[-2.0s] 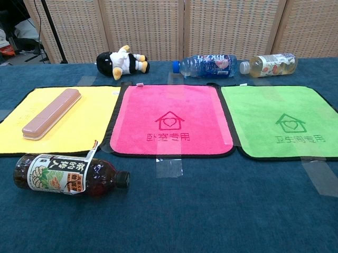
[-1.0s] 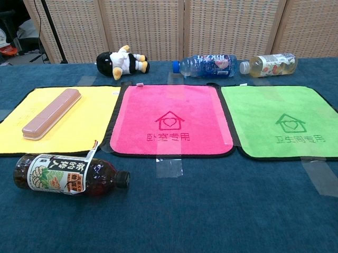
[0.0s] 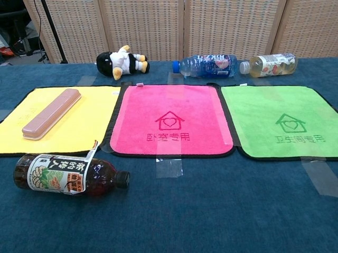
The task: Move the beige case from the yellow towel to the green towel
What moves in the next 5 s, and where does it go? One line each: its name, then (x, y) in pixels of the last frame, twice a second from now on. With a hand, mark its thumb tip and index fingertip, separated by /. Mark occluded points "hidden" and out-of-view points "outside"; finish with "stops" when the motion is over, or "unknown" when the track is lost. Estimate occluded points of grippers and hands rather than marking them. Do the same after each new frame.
beige case: (53, 113) (53, 113) (53, 113) (53, 113) (53, 113) (53, 113) (56, 112) (69, 113) (84, 114) (95, 115) (101, 115)
left robot hand: outside outside (20, 82)/(24, 80) (24, 86)/(27, 84) (33, 93)/(35, 90) (44, 93)/(47, 90) (53, 93)/(56, 88) (68, 95)/(71, 88) (82, 92)/(86, 87) (94, 94)/(97, 88) (99, 92)/(103, 86)

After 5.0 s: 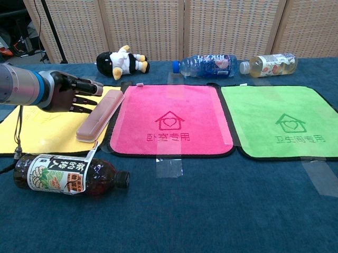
beige case: (101, 115) (110, 115) (121, 115) (131, 115) (141, 114) (151, 114) (162, 114) (173, 114) (177, 115) stops
left robot hand: (100, 92)/(104, 85) (110, 91)/(113, 85) (121, 90)/(124, 84) (132, 91)/(134, 85) (144, 91)/(145, 84) (155, 92)/(155, 84) (168, 93)/(166, 84) (180, 94)/(177, 85) (165, 82)/(163, 69) (114, 69)/(119, 38) (36, 107)/(64, 55)

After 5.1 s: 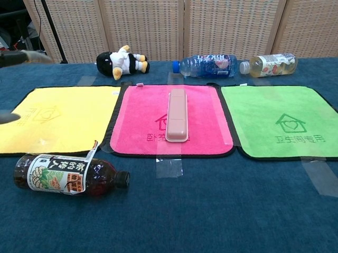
left robot hand: (20, 116)/(53, 61) outside outside outside outside outside outside outside (8, 145)/(0, 90) (10, 148)/(0, 93) (12, 149)/(0, 94)
right robot hand: outside outside outside outside (305, 137)/(261, 87) (232, 121)/(191, 88) (182, 109)/(151, 99) (168, 115)/(142, 109) (165, 111)/(140, 106) (170, 112)/(147, 108) (178, 112)/(156, 108)

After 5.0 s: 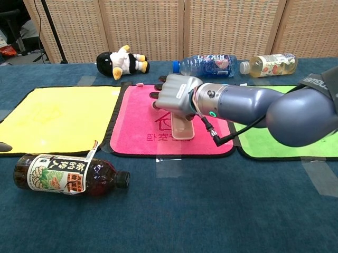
beige case: (180, 114) (189, 113) (199, 112) (207, 113) (215, 113) (220, 112) (225, 111) stops
left robot hand: (12, 149)/(0, 94) (15, 149)/(0, 94) (14, 148)/(0, 93) (15, 147)/(0, 92) (15, 145)/(0, 91) (14, 143)/(0, 89) (11, 141)/(0, 86) (10, 138)/(0, 83) (11, 136)/(0, 82) (13, 138)/(0, 84) (14, 140)/(0, 85)
right robot hand: (178, 112)/(156, 108) (194, 109)/(171, 103) (209, 106)/(187, 101) (224, 106)/(201, 100) (240, 104)/(218, 98) (255, 102)/(234, 96) (268, 102)/(247, 96) (272, 98)/(251, 92) (264, 97)/(243, 92) (230, 95)/(207, 89) (207, 109)/(183, 102)

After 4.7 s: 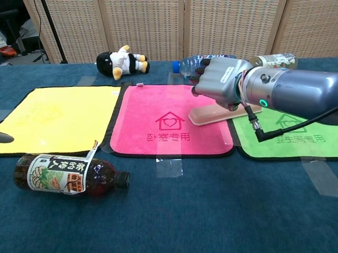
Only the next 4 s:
beige case: (226, 111) (226, 111) (226, 111) (228, 111) (241, 109) (256, 107) (273, 105) stops
left robot hand: (14, 139)/(0, 84) (15, 141)/(0, 86) (16, 142)/(0, 87) (16, 142)/(0, 87) (17, 142)/(0, 87) (17, 142)/(0, 87) (17, 141)/(0, 86) (10, 130)/(0, 75) outside
right robot hand: (218, 102)/(195, 95) (200, 114)/(176, 107) (204, 118)/(180, 111) (210, 121)/(187, 114) (226, 119)/(203, 112) (242, 117)/(219, 109) (259, 117)/(236, 109) (229, 109)/(205, 100) (227, 92)/(198, 75)

